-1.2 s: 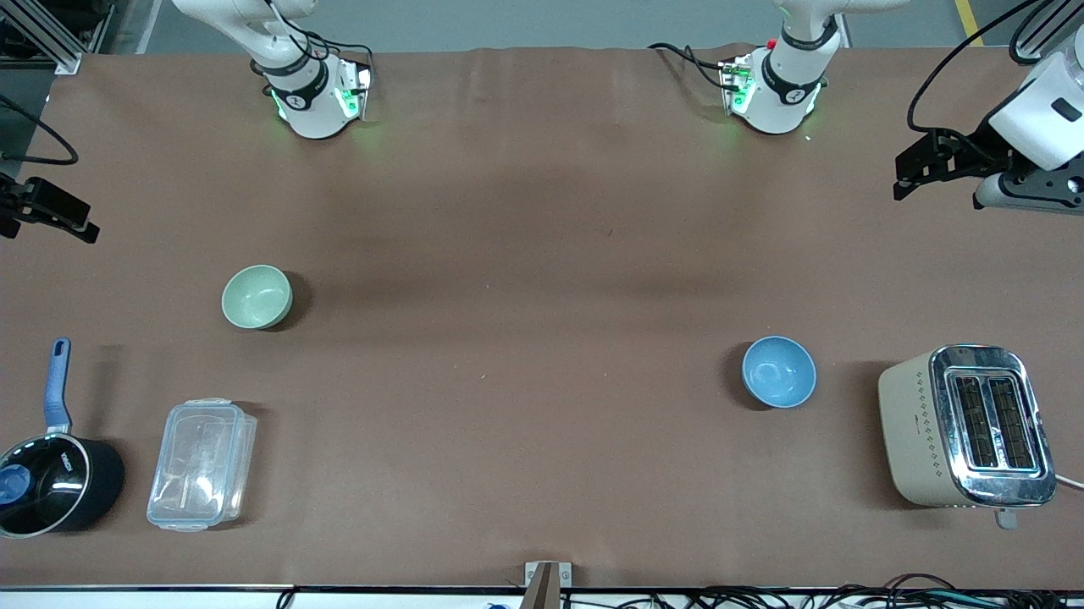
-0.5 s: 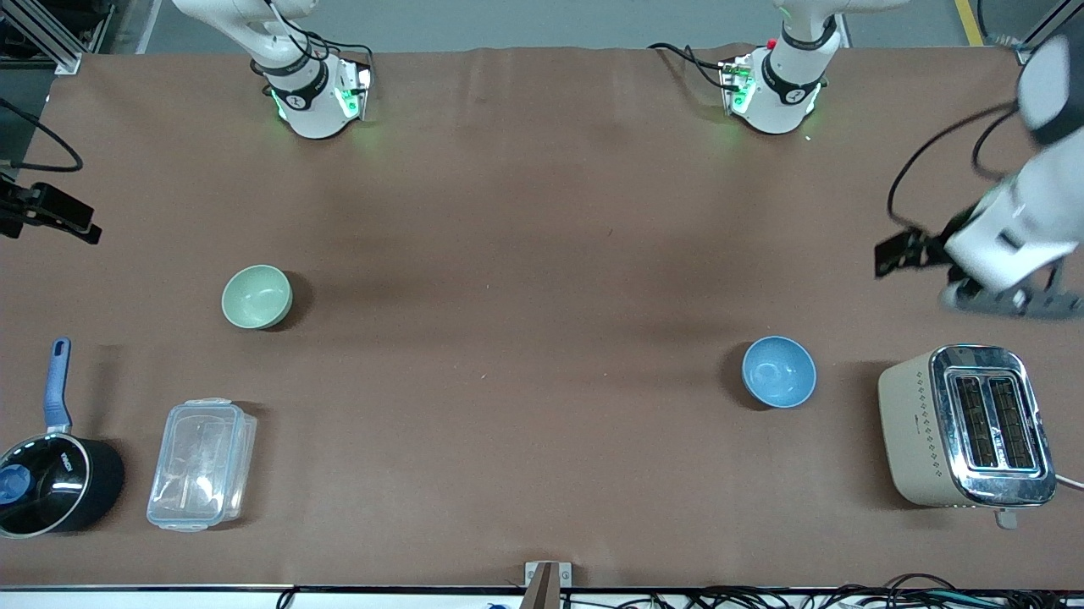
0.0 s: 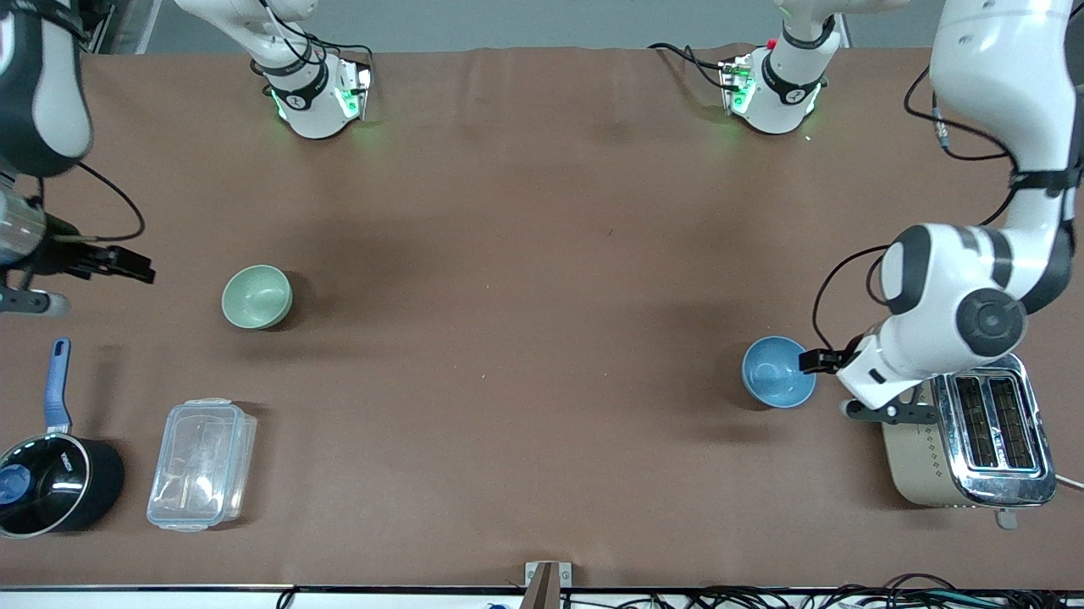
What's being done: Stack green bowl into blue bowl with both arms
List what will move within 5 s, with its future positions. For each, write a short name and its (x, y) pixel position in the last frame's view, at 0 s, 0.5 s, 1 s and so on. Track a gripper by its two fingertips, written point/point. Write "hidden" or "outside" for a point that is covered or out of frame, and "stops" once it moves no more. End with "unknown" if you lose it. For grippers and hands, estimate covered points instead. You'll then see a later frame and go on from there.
green bowl: (256, 298) (256, 298) (256, 298) (256, 300) (246, 306) (271, 321) (374, 334) (475, 332) (517, 326) (524, 328) (528, 327)
blue bowl: (779, 372) (770, 374) (761, 376) (699, 366) (577, 335) (528, 322) stops
robot's left gripper: (808, 369)/(861, 372) (802, 379)/(837, 380) (801, 378)/(806, 378) (745, 382)/(747, 382) (587, 325)/(589, 325) (555, 321)/(558, 321) (580, 367)/(612, 363) (751, 400)/(809, 391) (896, 307)/(969, 306) (961, 228)/(1041, 230) (933, 209)/(1010, 214)
robot's right gripper: (90, 273)/(148, 277) (170, 298)/(218, 300) (195, 311)/(237, 312) (220, 306)/(241, 307) (219, 305)/(221, 305) (223, 323)/(226, 323) (333, 332)/(336, 333) (459, 316)/(461, 317) (490, 312)/(492, 313) (494, 317)/(496, 318) (497, 317)/(499, 318)

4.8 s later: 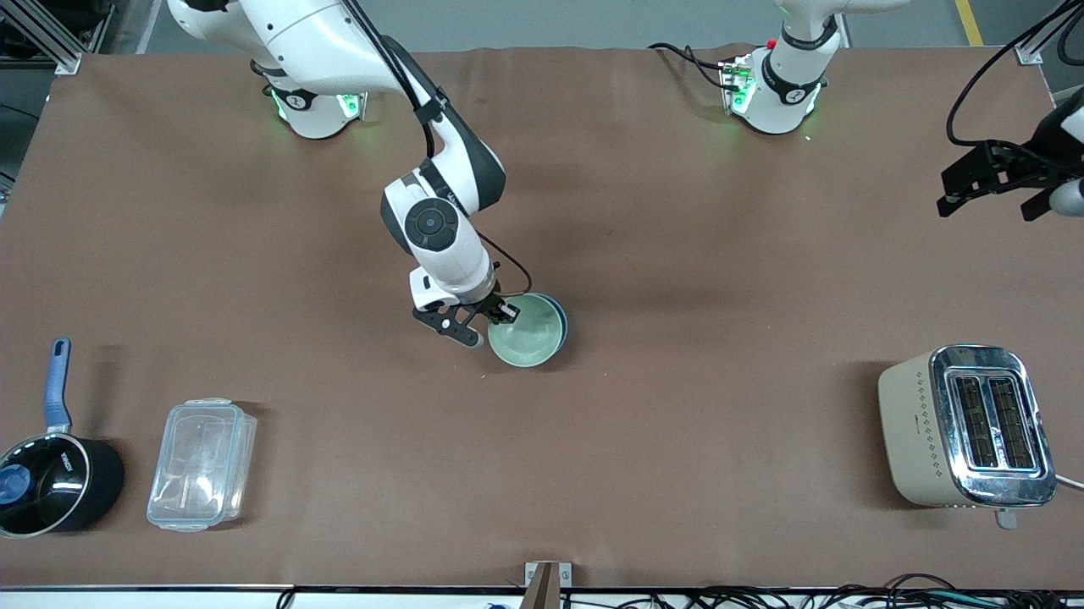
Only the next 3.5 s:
robot's left gripper: (944, 212)/(1022, 215) (929, 207)/(1007, 212) (934, 210)/(1011, 215) (931, 214)/(1008, 219) (930, 214)/(1007, 219) (929, 213)/(1006, 218) stops
robot's right gripper: (495, 318)/(497, 319) (506, 310)/(508, 311) (508, 308)/(510, 309) (502, 310)/(506, 312) (466, 315)/(498, 331) (302, 290)/(356, 308) (157, 230)/(223, 242) (35, 215)/(107, 227)

